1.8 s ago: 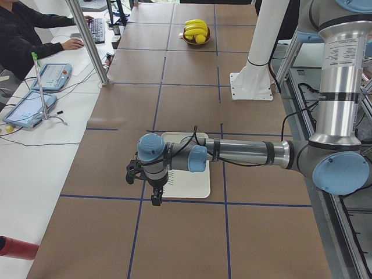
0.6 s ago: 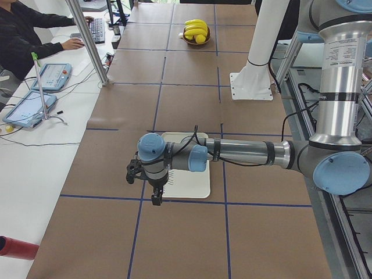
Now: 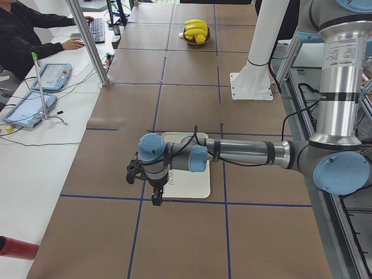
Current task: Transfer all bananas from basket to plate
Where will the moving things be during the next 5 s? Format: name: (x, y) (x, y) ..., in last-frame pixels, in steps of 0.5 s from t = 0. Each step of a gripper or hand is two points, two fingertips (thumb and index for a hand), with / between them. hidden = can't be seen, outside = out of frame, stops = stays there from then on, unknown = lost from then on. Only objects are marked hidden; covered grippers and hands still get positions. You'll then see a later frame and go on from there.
human hand on the right: (88, 22)/(94, 19) (91, 23)/(97, 21) (94, 25)/(100, 23) (93, 26)/(100, 24) (91, 26)/(97, 25) (88, 27)/(94, 26) (83, 28)/(88, 28) (79, 30)/(82, 29) stops
robot's right gripper: outside outside (183, 1)/outside (190, 9)/(190, 5) (194, 15)/(194, 11) (197, 19)/(197, 15) (200, 21)/(199, 17) (201, 23)/(200, 19) stops

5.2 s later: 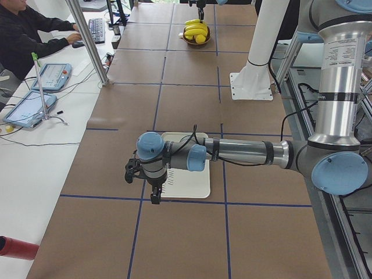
yellow banana: (196, 23) (196, 22) (195, 17) (192, 6) (189, 12) (187, 29) (185, 44) (190, 50) (195, 55) stops
robot's left gripper: (158, 200)/(162, 180) (158, 200)/(161, 180) (158, 200)/(161, 180) (158, 201)/(162, 180) (160, 196)/(163, 175) (151, 176)/(153, 157) (151, 128)/(150, 111) (163, 85)/(159, 69) (178, 67)/(173, 51) (188, 61)/(184, 46) (192, 60)/(188, 45)
robot's right gripper: (202, 25)/(200, 22) (202, 25)/(201, 23) (203, 20)/(202, 18) (200, 8)/(199, 7) outside (179, 23)/(179, 22) (191, 45)/(191, 45) (199, 54)/(199, 54) stops

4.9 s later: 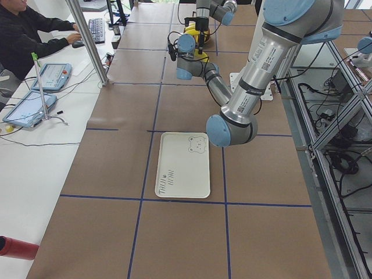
yellow banana: (196, 55) (197, 55) (199, 54) (193, 68) (184, 85) (179, 110) (184, 151) (184, 165) (184, 177) stops
robot's left gripper: (191, 60)/(188, 45) (192, 57)/(190, 47) (192, 56)/(191, 50) (192, 58)/(191, 52) (180, 72)/(179, 66) (172, 114)/(170, 109) (176, 153)/(175, 148) (175, 172)/(174, 167) (176, 179)/(175, 173) (177, 178)/(175, 162) (174, 160)/(172, 144)
robot's right gripper: (201, 55)/(200, 56) (202, 56)/(202, 56) (204, 55)/(203, 56) (205, 51)/(203, 52) (202, 42)/(200, 44) (190, 37)/(190, 38) (185, 36)/(187, 36) (184, 36)/(186, 36) (184, 36)/(186, 36) (184, 36)/(186, 36) (187, 33)/(189, 31)

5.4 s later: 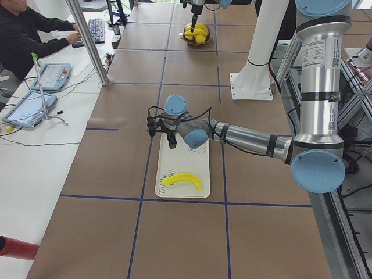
robot's left gripper: (170, 146)/(167, 129) (171, 141)/(167, 125) (173, 134)/(169, 118) (173, 133)/(169, 118) (173, 133)/(169, 118) (173, 133)/(169, 118) (173, 133)/(169, 118) (173, 133)/(169, 118) (173, 133)/(169, 118) (173, 131)/(169, 116) (173, 120)/(169, 105)
robot's right gripper: (192, 33)/(193, 28) (197, 34)/(196, 25) (197, 36)/(196, 28) (198, 37)/(197, 30) (200, 36)/(199, 29) (201, 36)/(200, 30) (200, 36)/(200, 30) (199, 34)/(199, 30) (197, 30)/(197, 27) (195, 27)/(195, 24) (194, 26)/(194, 25)

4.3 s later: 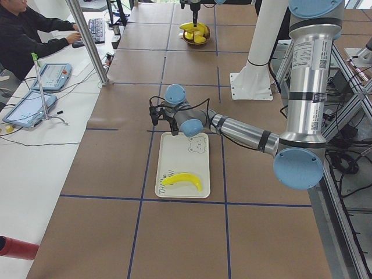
yellow banana: (192, 28) (191, 28) (190, 30) (190, 34) (190, 39) (192, 42) (194, 44) (195, 45) (195, 45) (192, 69) (189, 95)
robot's left gripper: (173, 133)/(169, 117) (173, 125)/(169, 110) (173, 100)/(169, 86) (179, 70)/(175, 55) (185, 57)/(180, 42) (188, 54)/(183, 39) (192, 53)/(187, 39) (191, 51)/(188, 43) (190, 50)/(188, 45) (186, 56)/(184, 51) (175, 85)/(173, 80)
robot's right gripper: (196, 28)/(196, 25) (194, 27)/(194, 25) (194, 28)/(193, 27) (191, 34)/(190, 34) (194, 40)/(193, 40) (198, 44)/(197, 45) (199, 45)/(198, 46) (199, 45)/(198, 46) (200, 42)/(198, 45) (202, 37)/(199, 40) (200, 32)/(198, 35)

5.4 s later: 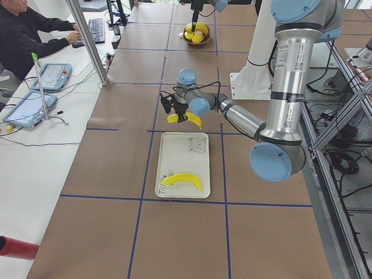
yellow banana: (185, 119) (185, 134) (184, 150) (184, 160) (183, 164) stops
robot's left gripper: (179, 122)/(177, 117) (183, 144)/(181, 139) (179, 158)/(177, 153) (177, 163)/(176, 158) (177, 166)/(174, 155) (172, 147)/(170, 134) (170, 121)/(166, 107) (175, 109)/(170, 96) stops
robot's right gripper: (194, 31)/(193, 33) (192, 31)/(191, 33) (191, 31)/(191, 33) (192, 31)/(191, 33) (191, 31)/(191, 33) (187, 28)/(188, 28) (185, 21)/(186, 19) (194, 21)/(193, 16) (199, 28)/(197, 23) (200, 30)/(199, 24) (201, 30)/(200, 25)

